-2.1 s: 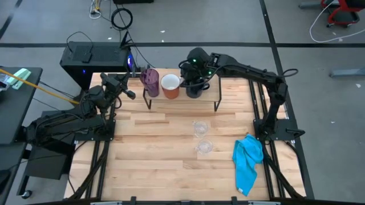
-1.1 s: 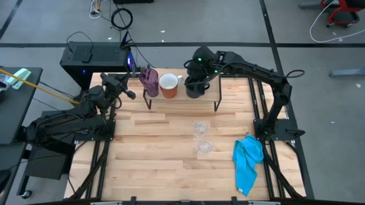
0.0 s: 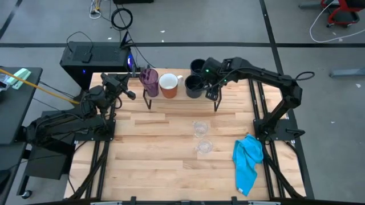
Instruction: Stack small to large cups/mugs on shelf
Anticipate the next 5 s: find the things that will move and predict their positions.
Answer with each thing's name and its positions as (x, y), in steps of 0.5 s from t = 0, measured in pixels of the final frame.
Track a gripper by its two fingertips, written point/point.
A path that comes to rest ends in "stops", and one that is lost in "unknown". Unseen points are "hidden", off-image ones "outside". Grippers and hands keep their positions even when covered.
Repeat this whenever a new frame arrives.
robot's right gripper: (208, 90)/(211, 82) (204, 90)/(206, 81) (201, 90)/(203, 81) (199, 91)/(200, 82) (197, 90)/(198, 81) (198, 91)/(199, 82) (205, 82)/(208, 73) (209, 77)/(213, 69) (208, 77)/(211, 70) (206, 77)/(208, 69) (203, 76)/(204, 68)

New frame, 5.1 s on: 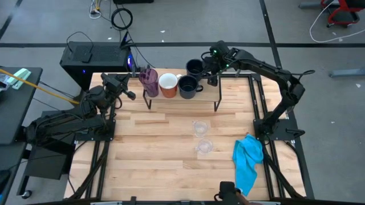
robot's right gripper: (202, 76)/(203, 68) (199, 77)/(200, 68) (200, 75)/(200, 67) (208, 80)/(210, 72) (203, 111)/(204, 102) (198, 123)/(200, 115) (198, 128)/(198, 120) (205, 134)/(199, 129) (211, 134)/(205, 130) (208, 133)/(205, 130) (206, 132)/(206, 132)

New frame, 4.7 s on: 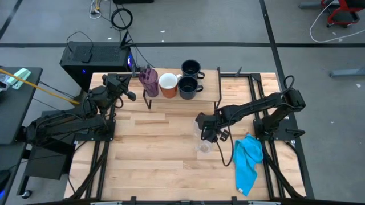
robot's right gripper: (207, 132)/(205, 130) (204, 134)/(204, 134) (205, 134)/(205, 133) (211, 130)/(211, 130) (209, 128)/(209, 127) (205, 127)/(209, 124) (208, 127)/(206, 121) (209, 123)/(205, 119) (206, 122)/(205, 120) (203, 120)/(203, 120) (200, 120)/(199, 120)

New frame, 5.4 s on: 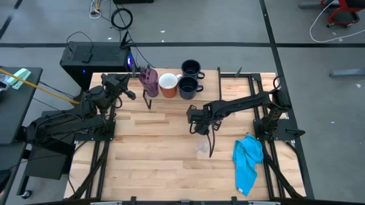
small clear glass cup: (201, 127) (201, 127) hidden hidden hidden hidden hidden hidden (212, 74) stops
robot's right gripper: (201, 120)/(197, 118) (201, 123)/(200, 119) (203, 131)/(203, 124) (205, 132)/(205, 125) (207, 132)/(207, 128) (206, 127)/(206, 127) (212, 112)/(212, 112) (216, 88)/(216, 88) (211, 71)/(211, 71) (207, 73)/(207, 73) (210, 75)/(210, 75)

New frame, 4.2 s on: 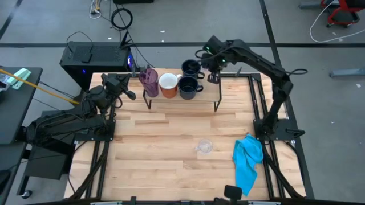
robot's right gripper: (209, 71)/(209, 71) (208, 74)/(208, 74) (212, 75)/(212, 75) (213, 81)/(213, 81) (210, 82)/(210, 82) (208, 81)/(208, 81) stops

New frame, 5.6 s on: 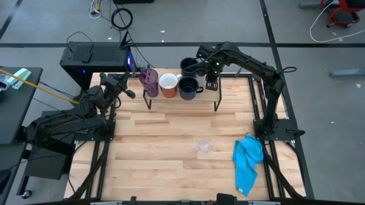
robot's left gripper: (129, 72)/(130, 72) (129, 72)/(130, 72) (129, 71)/(130, 72) (129, 71)/(130, 72) (129, 71)/(130, 72) (133, 75)/(134, 75) (137, 80)/(138, 81) (140, 84)/(141, 85) stops
robot's right gripper: (207, 83)/(208, 81) (207, 85)/(207, 81) (207, 86)/(207, 81) (207, 85)/(207, 79) (208, 82)/(209, 75) (207, 88)/(209, 80) (203, 105)/(205, 98) (204, 115)/(205, 107) (201, 136)/(201, 129) (205, 139)/(205, 133) (200, 144)/(202, 138)

